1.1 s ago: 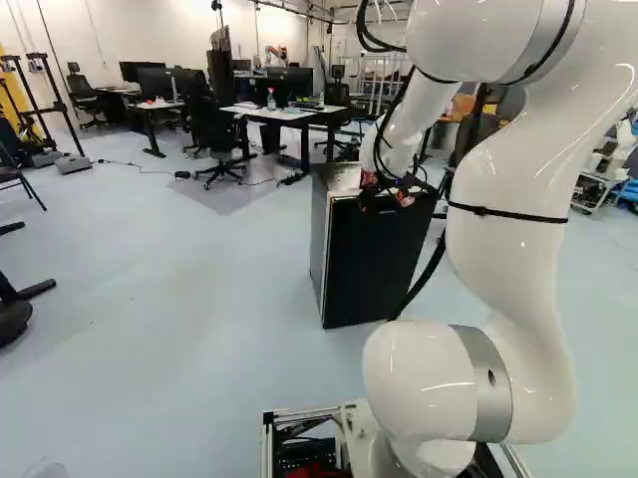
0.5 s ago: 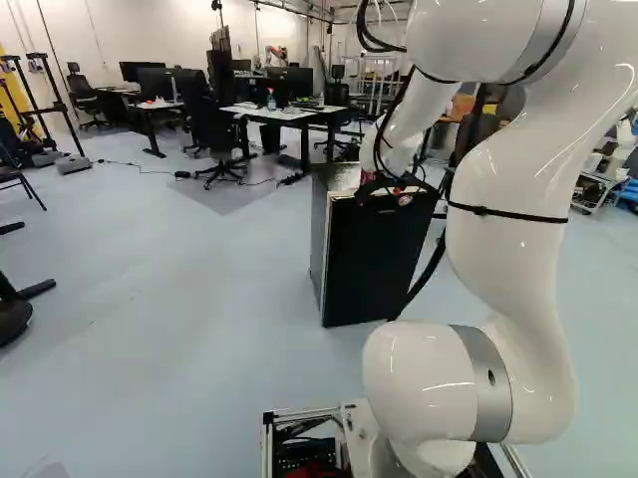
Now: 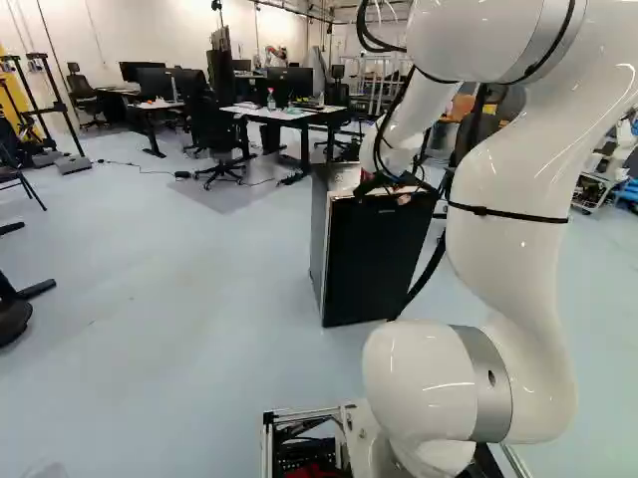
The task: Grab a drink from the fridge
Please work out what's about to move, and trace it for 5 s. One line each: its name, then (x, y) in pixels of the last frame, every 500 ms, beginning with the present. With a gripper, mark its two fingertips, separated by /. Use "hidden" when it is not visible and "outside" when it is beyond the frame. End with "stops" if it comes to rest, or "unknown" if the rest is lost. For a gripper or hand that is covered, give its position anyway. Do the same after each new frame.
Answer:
robot's right gripper: (359, 200)/(391, 190) (359, 200)/(391, 190) (358, 202)/(392, 192) (351, 192)/(388, 187) (351, 177)/(388, 179) (351, 171)/(388, 173) (348, 171)/(384, 172) (347, 172)/(382, 173) (349, 169)/(383, 170) stops

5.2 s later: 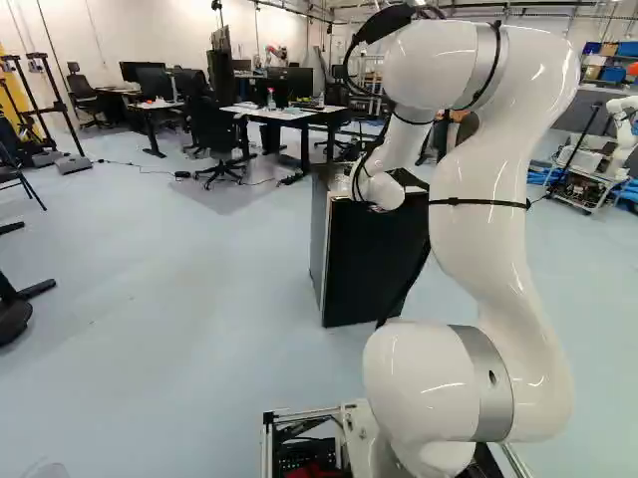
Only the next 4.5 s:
robot's right gripper: (350, 167)/(382, 168) (350, 170)/(382, 171) (359, 169)/(371, 169) (360, 161)/(372, 161) (360, 158)/(373, 159) (358, 159)/(371, 160) (354, 163)/(367, 163) (349, 173)/(363, 173) (345, 189)/(360, 189) (342, 204)/(358, 203)

